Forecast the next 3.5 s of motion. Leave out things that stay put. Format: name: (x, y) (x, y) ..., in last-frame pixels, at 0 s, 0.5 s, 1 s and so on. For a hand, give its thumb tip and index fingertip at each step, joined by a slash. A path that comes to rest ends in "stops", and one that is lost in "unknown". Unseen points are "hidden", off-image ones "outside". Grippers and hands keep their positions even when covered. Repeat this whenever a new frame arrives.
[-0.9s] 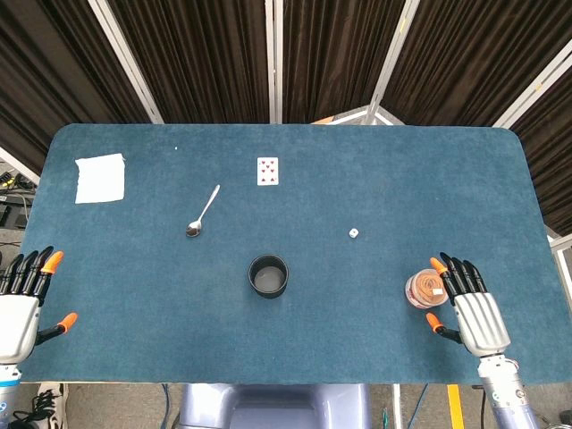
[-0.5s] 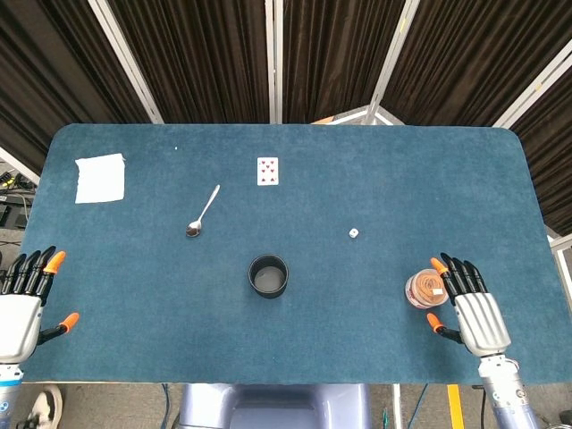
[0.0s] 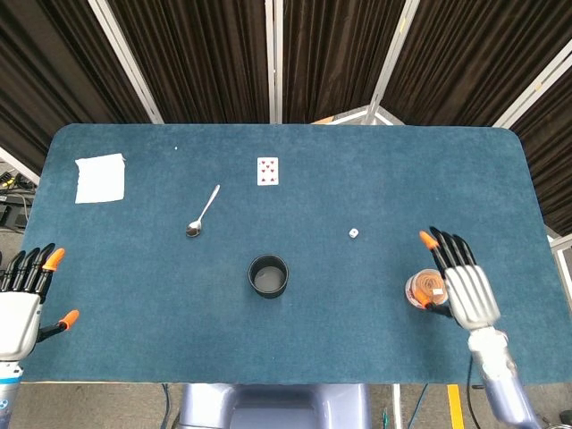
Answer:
small white die: (354, 233) (354, 233) (354, 233) (354, 233) (354, 233) (355, 236) (349, 229) (341, 226)
right robot hand: (416, 292)/(422, 233) (370, 246)/(367, 208) (353, 246)/(351, 212) (354, 244)/(354, 218) (352, 242)/(353, 223) (353, 241)/(354, 230) (348, 234)/(348, 223) (337, 232)/(338, 220)

